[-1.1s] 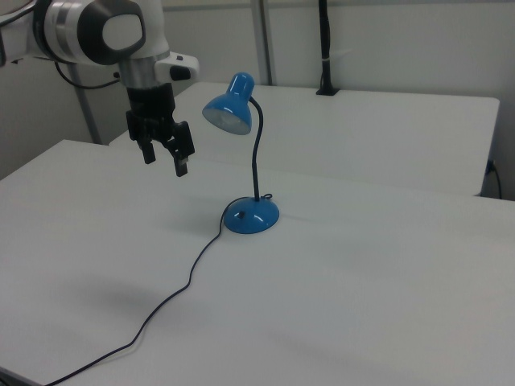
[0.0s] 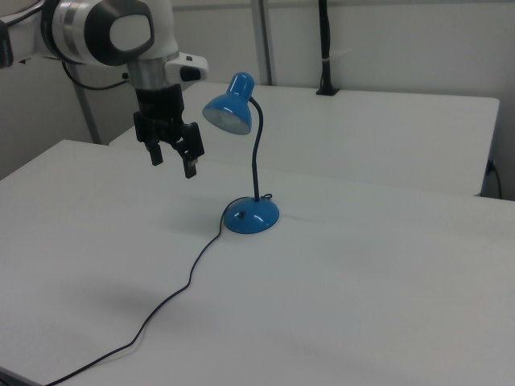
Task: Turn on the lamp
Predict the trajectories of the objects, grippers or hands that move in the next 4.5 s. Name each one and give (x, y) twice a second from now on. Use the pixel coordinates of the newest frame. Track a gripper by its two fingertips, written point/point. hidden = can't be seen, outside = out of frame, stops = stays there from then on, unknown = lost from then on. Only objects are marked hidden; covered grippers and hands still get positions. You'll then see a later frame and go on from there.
gripper: (191, 175)/(161, 164) (187, 177)/(169, 173) (200, 180)/(199, 180) (231, 199)/(231, 199) (237, 201)/(237, 201) (239, 207)/(239, 207) (242, 209)/(242, 209) (241, 208)/(241, 208) (212, 213)/(211, 213) (183, 195)/(162, 189)

